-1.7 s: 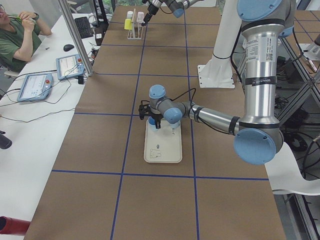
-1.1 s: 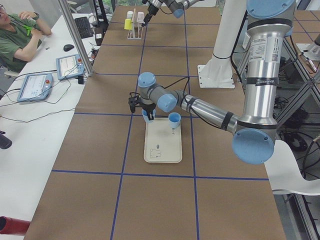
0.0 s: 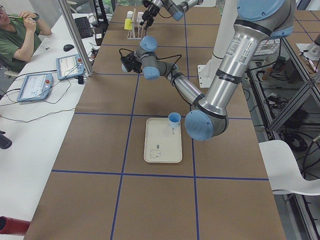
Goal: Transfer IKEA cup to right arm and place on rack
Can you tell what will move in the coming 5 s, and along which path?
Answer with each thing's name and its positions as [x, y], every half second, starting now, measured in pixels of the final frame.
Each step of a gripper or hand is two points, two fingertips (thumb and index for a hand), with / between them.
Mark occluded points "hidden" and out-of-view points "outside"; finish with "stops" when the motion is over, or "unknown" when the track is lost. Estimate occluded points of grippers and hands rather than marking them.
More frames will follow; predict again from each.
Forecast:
light blue cup: [126, 67] [128, 61] [131, 55] [134, 49] [139, 45] [143, 42] [145, 41] [146, 39] stops
green-handled reacher tool: [18, 18] [18, 18] [18, 18] [18, 18] [20, 21] [22, 22] [23, 17] [23, 12] [23, 10] [24, 11] [27, 13]
hand on the left: [25, 20]/[29, 19] [23, 19]/[28, 18] [22, 19]/[26, 18] [21, 18]/[25, 18] [28, 24]/[31, 23] [36, 31]/[38, 30] [43, 36]/[46, 37] [49, 41]/[53, 44] [52, 45]/[56, 48] stops
hand on the right: [23, 17]/[19, 17] [23, 17]/[19, 16] [23, 17]/[19, 16] [23, 17]/[19, 16] [23, 17]/[19, 16] [23, 17]/[19, 16] [22, 15]/[18, 14] [21, 13]/[17, 11] [22, 11]/[17, 8] [24, 11]/[20, 8] [28, 14]/[23, 11]
robot's left gripper: [131, 70]/[131, 69] [136, 55]/[136, 55] [140, 51]/[140, 51] [138, 52]/[138, 52] [142, 48]/[142, 48] [146, 46]/[146, 46] [148, 43]/[148, 43] [150, 42]/[149, 42] [151, 42]/[151, 42] stops
robot's right gripper: [141, 26]/[145, 30] [142, 25]/[146, 31] [144, 31]/[148, 38] [144, 36]/[147, 44] stops

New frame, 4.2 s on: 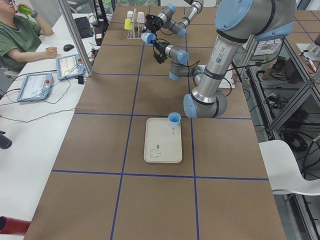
light blue cup: [148, 38] [148, 38] [147, 36] [144, 32] [140, 28] [136, 23] [133, 16] [136, 11] [138, 8] [138, 11] [138, 13]
green-handled reacher tool: [23, 10] [25, 12] [27, 15] [27, 20] [28, 25] [28, 27] [29, 26] [31, 25] stops
hand on the right: [22, 10]/[18, 6] [26, 12]/[21, 9] [28, 16]/[24, 14] [29, 21]/[27, 22] [30, 27]/[31, 30] [31, 29]/[32, 33] [32, 28]/[32, 33] [35, 27]/[36, 31] [37, 26]/[38, 30] stops
robot's left gripper: [151, 42]/[151, 42] [152, 41]/[152, 41] [152, 41]/[152, 41] [154, 44]/[150, 37] [153, 46]/[148, 36] [149, 51]/[147, 40] [144, 58]/[141, 46] [140, 65]/[137, 52] stops
robot's right gripper: [143, 33]/[147, 43] [143, 34]/[147, 43] [143, 35]/[146, 43] [141, 34]/[144, 41] [135, 27]/[137, 33] [130, 20]/[132, 23] [129, 15]/[131, 13] [131, 8]/[133, 6] [133, 9]/[136, 5] [133, 10]/[135, 7] [134, 13]/[136, 9]

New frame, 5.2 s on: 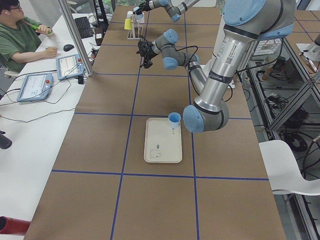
light blue cup: [138, 14] [140, 17] [140, 19] stops
light blue cup: [174, 121] [174, 121] [174, 121] [174, 121] [174, 121] [174, 121] [174, 121] [174, 121] [174, 121] [173, 118] [171, 114]
green-handled reacher tool: [32, 26] [31, 26] [30, 26] [29, 26] [28, 25] [27, 24] [27, 24] [28, 24] [26, 21] [24, 19] [21, 17]
hand on the right: [38, 28]/[38, 32] [40, 29]/[40, 33] [40, 29]/[42, 33] [40, 29]/[42, 34] [40, 29]/[41, 34] [39, 29]/[40, 33] [40, 29]/[41, 33] [40, 28]/[41, 32] [39, 25]/[40, 28] [35, 22]/[36, 25] [31, 18]/[31, 21]
robot's left gripper: [140, 67]/[138, 54] [141, 67]/[138, 54] [141, 67]/[138, 54] [140, 72]/[138, 59] [142, 92]/[141, 80] [153, 115]/[153, 102] [164, 125]/[163, 113] [172, 126]/[170, 114] [173, 128]/[171, 117] [174, 127]/[173, 119] [174, 123]/[174, 122]
robot's right gripper: [134, 14]/[136, 10] [135, 15]/[137, 11] [135, 15]/[138, 9] [134, 13]/[136, 7] [136, 15]/[138, 11] [139, 22]/[141, 22] [141, 26]/[143, 28] [142, 27]/[145, 29] stops

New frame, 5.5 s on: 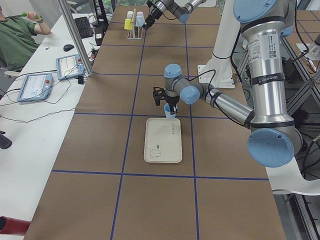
light blue cup: [170, 112] [153, 95] [137, 79] [134, 65] [136, 51] [139, 40] [142, 38] [145, 37] [146, 36] [147, 35] [145, 32]
green-handled reacher tool: [19, 16] [18, 16] [17, 16] [17, 16] [17, 17] [18, 16] [21, 13] [25, 9] [28, 7] [32, 6] [32, 8]
hand on the right: [28, 14]/[27, 17] [28, 14]/[27, 17] [28, 14]/[27, 17] [28, 15]/[27, 17] [28, 15]/[27, 18] [29, 15]/[29, 17] [33, 11]/[33, 11] [38, 7]/[37, 5] [37, 9]/[36, 7] [34, 14]/[32, 13] [32, 18]/[29, 17]
robot's left gripper: [172, 115]/[172, 114] [156, 98]/[156, 97] [140, 81]/[139, 80] [136, 70]/[135, 70] [138, 54]/[138, 54] [145, 42]/[144, 42] [148, 39]/[148, 39] [150, 39]/[150, 39] [152, 38]/[152, 38] [153, 38]/[153, 37] [155, 39]/[152, 36]
robot's right gripper: [143, 28]/[146, 30] [145, 29]/[147, 32] [146, 30]/[148, 33] [144, 27]/[148, 33] [145, 27]/[149, 35] [145, 27]/[150, 37] [145, 28]/[150, 37] [145, 28]/[149, 38] [145, 29]/[149, 38] stops

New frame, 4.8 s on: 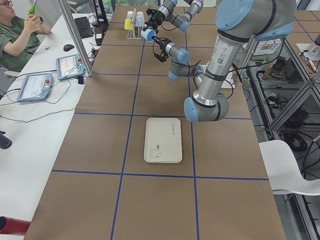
light blue cup: [148, 34] [142, 28] [137, 23] [131, 17] [130, 12] [131, 10] [136, 13] [139, 15] [139, 17] [139, 22] [139, 25]
green-handled reacher tool: [34, 6] [30, 10] [27, 14] [24, 18] [18, 19] [14, 19] [16, 19] [19, 20] [21, 23] stops
hand on the left: [30, 16]/[34, 15] [26, 20]/[31, 19] [22, 24]/[27, 23] [18, 28]/[23, 28] [13, 24]/[18, 24] [10, 20]/[15, 21] [15, 20]/[19, 20] [19, 23]/[23, 22] [23, 26]/[27, 26] stops
hand on the right: [33, 17]/[30, 16] [31, 18]/[28, 19] [29, 20]/[27, 21] [27, 21]/[26, 24] [21, 19]/[18, 18] [15, 17]/[12, 13] [15, 17]/[12, 15] [16, 18]/[13, 18] [18, 19]/[15, 21] stops
robot's left gripper: [153, 38]/[153, 37] [157, 41]/[151, 35] [158, 42]/[151, 35] [154, 47]/[150, 36] [145, 57]/[142, 45] [135, 69]/[133, 57] [132, 75]/[130, 62] [132, 76]/[130, 63] stops
robot's right gripper: [144, 32]/[147, 39] [143, 32]/[147, 38] [135, 21]/[138, 28] [128, 14]/[130, 18] [126, 12]/[129, 12] [129, 9]/[132, 6] [134, 14]/[137, 9] [136, 17]/[139, 12] [137, 20]/[139, 15] [138, 23]/[141, 16] [139, 19]/[141, 12]

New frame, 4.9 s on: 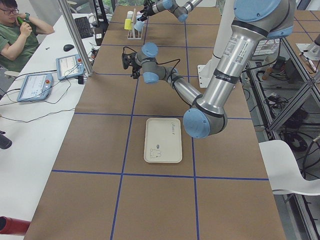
green-handled reacher tool: [21, 22] [22, 22] [23, 23] [23, 24] [23, 25] [23, 24] [23, 23] [24, 24] [25, 25] stops
hand on the left: [22, 24]/[26, 23] [23, 25]/[27, 24] [24, 27]/[28, 26] [25, 28]/[29, 27] [25, 28]/[29, 27] [25, 28]/[29, 27] [25, 26]/[29, 25] [26, 27]/[30, 26] [28, 29]/[32, 28] stops
hand on the right: [18, 17]/[15, 19] [19, 18]/[16, 21] [19, 19]/[16, 23] [19, 19]/[17, 24] [20, 19]/[17, 25] [20, 19]/[17, 24] [20, 18]/[17, 23] [20, 18]/[18, 23] stops
robot's left gripper: [132, 76]/[130, 64] [120, 90]/[121, 78] [113, 120]/[119, 109] [125, 145]/[133, 133] [132, 152]/[139, 139] [133, 159]/[139, 145] [135, 167]/[141, 151] [139, 179]/[145, 161] [137, 177]/[142, 159] [136, 176]/[141, 158] [134, 175]/[140, 157]
robot's right gripper: [138, 20]/[141, 13] [142, 12]/[142, 5] [148, 10]/[148, 5] [151, 10]/[151, 5] [152, 8]/[153, 3] [154, 4]/outside [159, 4]/[159, 1] stops

